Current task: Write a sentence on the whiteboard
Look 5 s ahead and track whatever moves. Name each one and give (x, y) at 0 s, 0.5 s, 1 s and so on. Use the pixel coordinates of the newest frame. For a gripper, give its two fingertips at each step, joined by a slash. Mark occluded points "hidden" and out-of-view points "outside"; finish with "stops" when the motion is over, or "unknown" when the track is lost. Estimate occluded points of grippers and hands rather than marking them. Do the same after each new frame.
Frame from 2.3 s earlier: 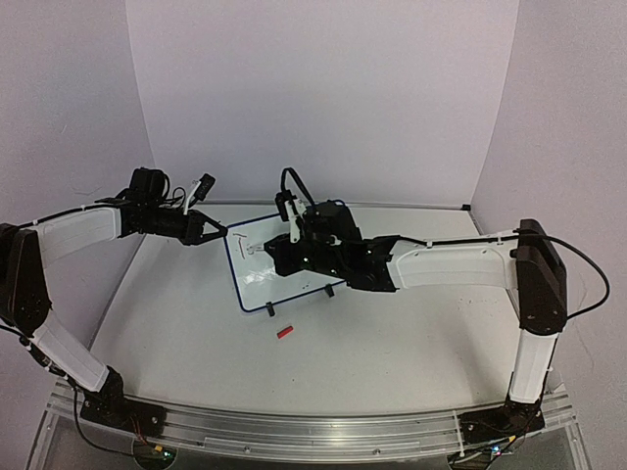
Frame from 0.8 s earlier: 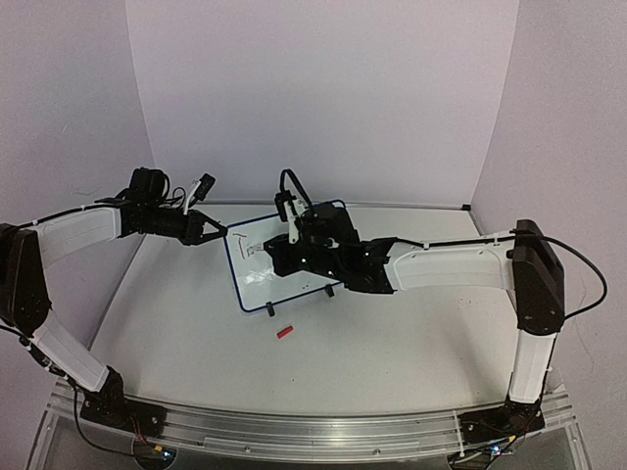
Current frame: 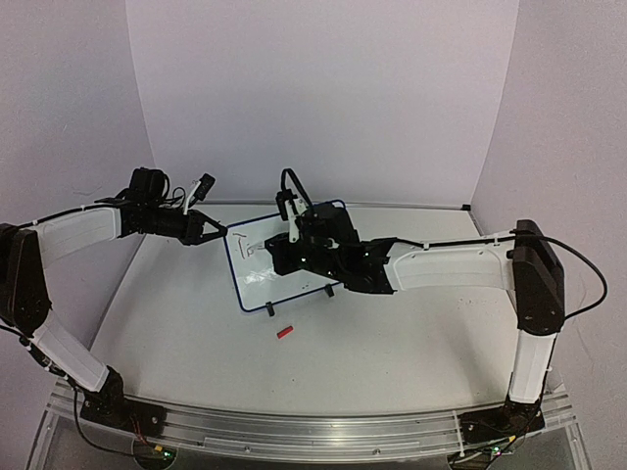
white marker with red tip: (265, 245) (279, 216) (285, 229) (281, 241) (282, 243) (282, 246) (281, 246) (279, 243) (279, 246) (279, 251) (279, 241)
right gripper: (265, 241)/(265, 247) (280, 212)/(281, 218) (287, 225)/(288, 231) (283, 236)/(284, 242) (283, 238)/(284, 244) (283, 241)/(284, 247) (282, 241)/(283, 247) (281, 238)/(282, 244) (280, 241)/(281, 247) (280, 246)/(282, 252) (280, 235)/(282, 241)

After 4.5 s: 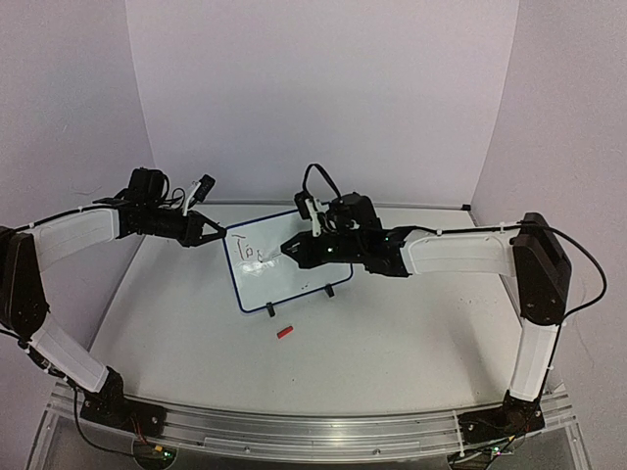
white marker with red tip: (279, 251) (279, 241) (279, 230) (281, 232) (287, 237) (293, 227) (293, 230) (293, 236) (294, 234) (291, 234) (289, 238)
right gripper: (280, 246)/(282, 252) (280, 235)/(282, 241) (280, 225)/(281, 231) (282, 226)/(283, 232) (288, 232)/(289, 237) (294, 221)/(295, 227) (294, 225)/(295, 230) (294, 230)/(295, 236) (295, 229)/(296, 234) (291, 228)/(293, 234) (289, 232)/(291, 238)

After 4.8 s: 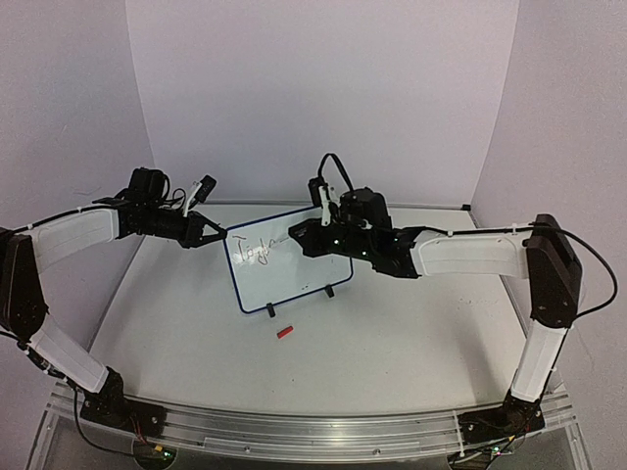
white marker with red tip: (288, 235) (291, 242) (293, 244) (294, 236) (295, 236) (298, 240) (299, 236) (299, 228) (298, 230) (303, 237) (307, 233)
right gripper: (288, 229)/(290, 235) (291, 236)/(293, 242) (293, 236)/(294, 242) (294, 229)/(295, 235) (295, 229)/(297, 235) (298, 233)/(299, 239) (299, 230)/(300, 236) (299, 222)/(301, 228) (298, 223)/(300, 229) (302, 230)/(304, 236) (307, 227)/(309, 233)

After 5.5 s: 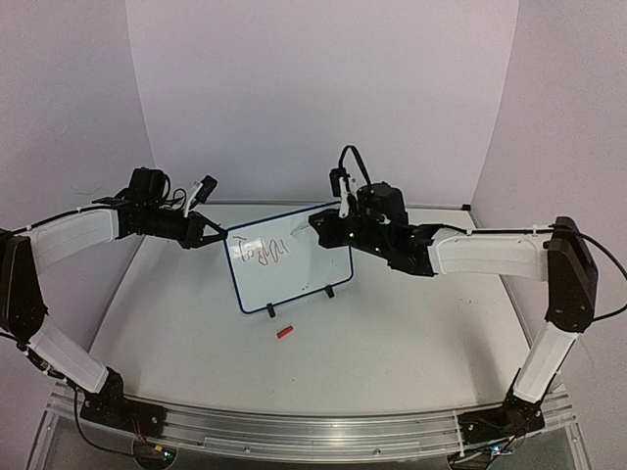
white marker with red tip: (309, 223) (305, 238) (301, 252) (298, 259) (316, 231) (314, 216) (316, 216) (320, 220) (325, 224) (321, 224) (322, 232)
right gripper: (309, 217)/(310, 223) (304, 231)/(305, 236) (299, 244)/(301, 250) (296, 251)/(298, 257) (314, 224)/(316, 230) (313, 210)/(315, 216) (315, 210)/(317, 216) (319, 214)/(321, 219) (324, 217)/(326, 223) (320, 217)/(322, 223) (321, 225)/(323, 231)

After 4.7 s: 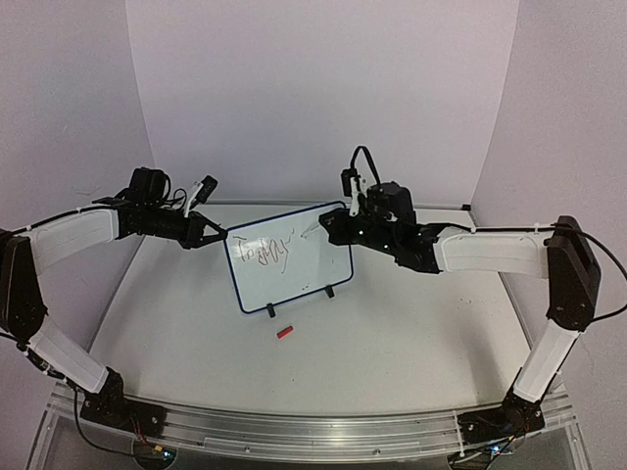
white marker with red tip: (319, 223) (323, 237) (323, 240) (319, 240) (307, 247) (271, 285) (266, 278) (268, 285) (269, 281) (271, 278) (276, 282)
right gripper: (318, 216)/(320, 222) (322, 229)/(324, 235) (322, 232)/(324, 238) (318, 232)/(320, 238) (307, 239)/(309, 245) (269, 277)/(271, 283) (263, 270)/(265, 276) (264, 276)/(267, 282) (266, 272)/(269, 278) (268, 271)/(271, 276) (273, 274)/(276, 280)

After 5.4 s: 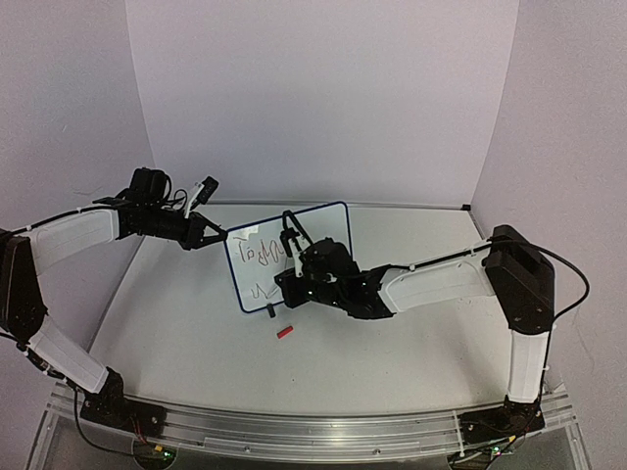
white marker with red tip: (277, 285) (278, 276) (279, 274) (288, 273) (295, 270) (293, 268) (287, 271) (285, 273) (288, 274) (287, 270) (289, 269)
right gripper: (274, 277)/(277, 283) (275, 267)/(277, 273) (276, 265)/(278, 271) (286, 265)/(288, 271) (293, 261)/(295, 267) (291, 260)/(293, 266) (285, 263)/(287, 269) (283, 265)/(285, 271) (285, 265)/(287, 271) (284, 261)/(287, 267) (287, 260)/(289, 266)

